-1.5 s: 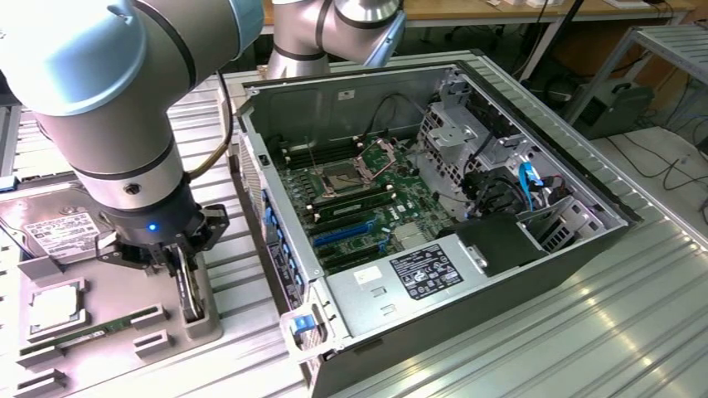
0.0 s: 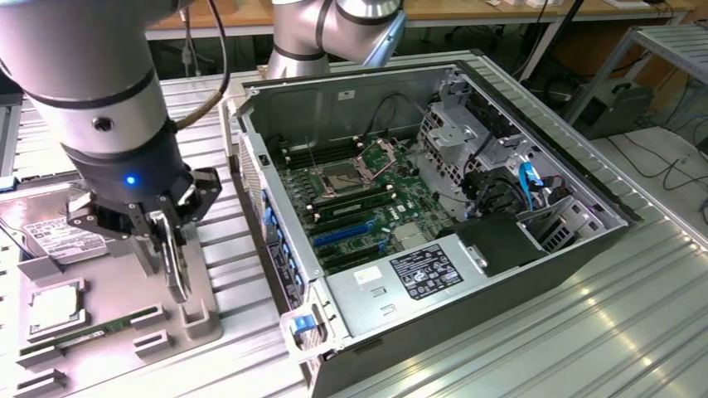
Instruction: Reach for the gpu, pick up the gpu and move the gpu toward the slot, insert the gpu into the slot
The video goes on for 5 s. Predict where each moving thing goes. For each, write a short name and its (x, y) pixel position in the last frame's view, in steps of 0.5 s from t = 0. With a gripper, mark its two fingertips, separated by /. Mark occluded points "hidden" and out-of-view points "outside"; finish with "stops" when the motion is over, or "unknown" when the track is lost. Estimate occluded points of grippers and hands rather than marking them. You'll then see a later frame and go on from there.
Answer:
graphics card: (169, 250) (163, 235) (158, 220) (152, 205) (147, 191) (149, 180) (151, 169) (153, 158) (166, 150) (196, 145) (225, 141)
gripper: (179, 239)/(162, 244) (173, 225)/(156, 229) (168, 211)/(149, 215) (162, 196)/(143, 201) (156, 179)/(135, 183) (148, 159)/(126, 163) (143, 148)/(119, 152) (150, 146)/(127, 151) (180, 141)/(158, 145) (208, 137)/(187, 141) (234, 132)/(215, 136)

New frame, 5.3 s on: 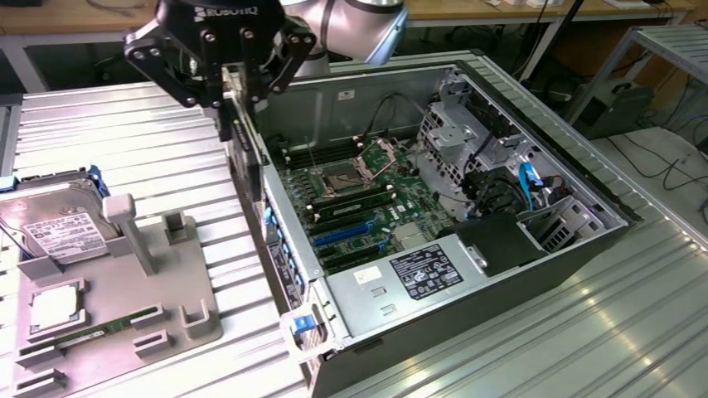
graphics card: (243, 138) (269, 136) (294, 134) (319, 131) (341, 128) (361, 124) (382, 121) (398, 115) (413, 109) (420, 106) (425, 104)
gripper: (250, 130)/(230, 133) (274, 126)/(256, 129) (297, 122)/(279, 125) (319, 118)/(303, 121) (341, 115)/(325, 118) (361, 112)/(346, 114) (380, 108)/(366, 111) (399, 103)/(385, 106) (412, 99)/(399, 102) (423, 95)/(410, 97) (426, 94)/(413, 96)

